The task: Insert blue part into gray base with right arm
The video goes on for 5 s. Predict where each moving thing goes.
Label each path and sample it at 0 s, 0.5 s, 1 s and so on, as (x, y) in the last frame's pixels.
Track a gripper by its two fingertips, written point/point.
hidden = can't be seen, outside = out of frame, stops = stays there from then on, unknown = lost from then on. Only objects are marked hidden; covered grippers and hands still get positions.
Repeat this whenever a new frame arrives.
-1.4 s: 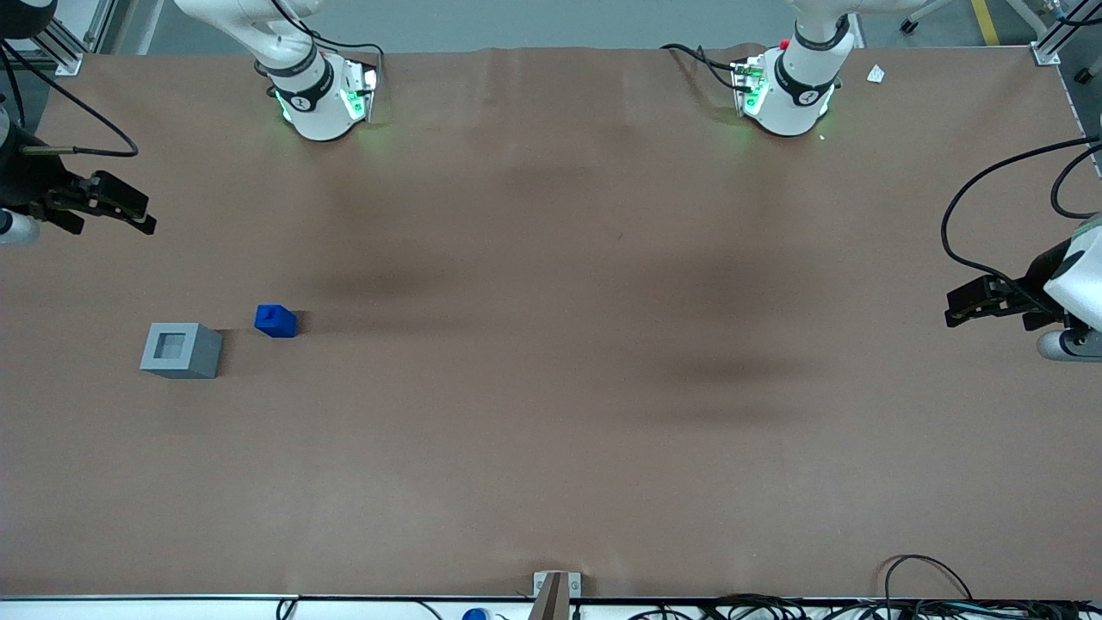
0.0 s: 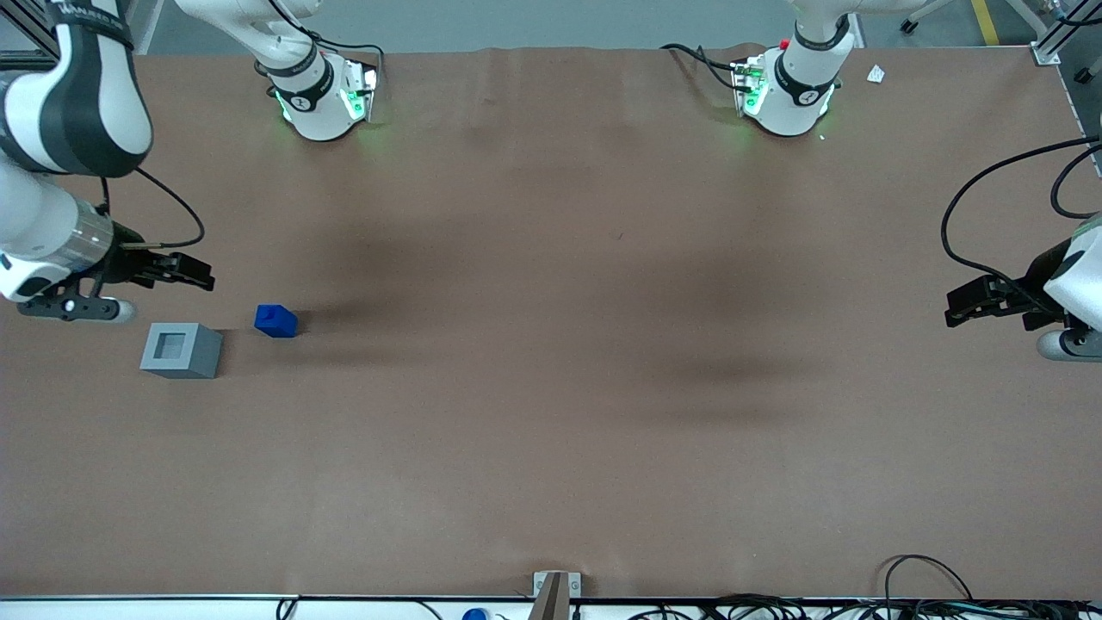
blue part: (275, 320) (275, 320) (275, 320) (275, 320) (276, 320) (273, 322) (223, 336) (165, 340) (156, 332) (159, 338) (160, 342)
gripper: (157, 283)/(210, 285) (197, 298)/(246, 300) (226, 313)/(269, 315) (248, 321)/(286, 322) (257, 320)/(288, 319) (260, 320)/(283, 320) (203, 334)/(228, 336) (132, 337)/(159, 337) (136, 329)/(162, 329) (142, 336)/(167, 336) (139, 341)/(165, 341)

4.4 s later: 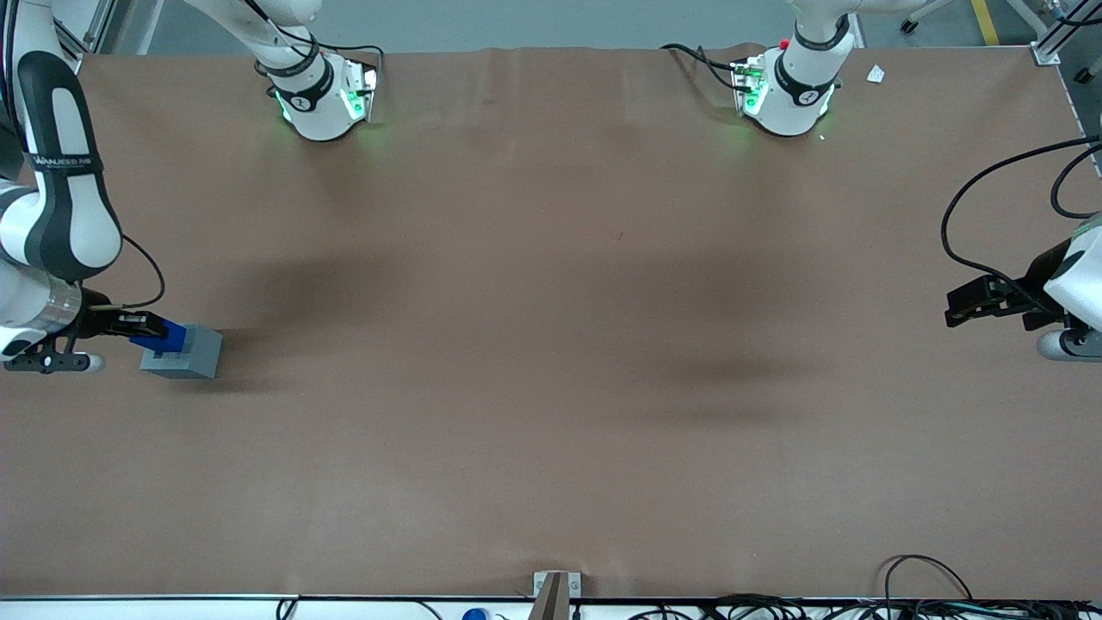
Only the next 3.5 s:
gripper: (140, 333)/(165, 333) (139, 341)/(164, 341) (139, 339)/(164, 339) (142, 339)/(166, 340) (128, 340)/(171, 340) (85, 307)/(139, 305) (90, 248)/(150, 249) (91, 209)/(155, 208)

